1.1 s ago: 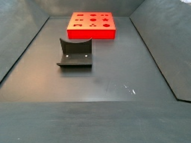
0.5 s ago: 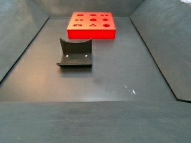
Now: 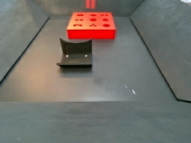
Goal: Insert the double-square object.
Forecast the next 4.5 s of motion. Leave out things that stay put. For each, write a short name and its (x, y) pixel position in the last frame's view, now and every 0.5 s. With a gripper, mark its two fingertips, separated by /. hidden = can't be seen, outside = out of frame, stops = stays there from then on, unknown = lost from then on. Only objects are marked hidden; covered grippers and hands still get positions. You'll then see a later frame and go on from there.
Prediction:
red double-square peg: (90, 1) (87, 6) (83, 7) (78, 7) (75, 8) (78, 9) (78, 9) (79, 11) (78, 13) (79, 18)
robot gripper: outside outside outside outside outside (73, 1)/(83, 1) (73, 2)/(83, 2) (73, 3)/(83, 3) (73, 7)/(82, 6) (73, 12)/(83, 12)

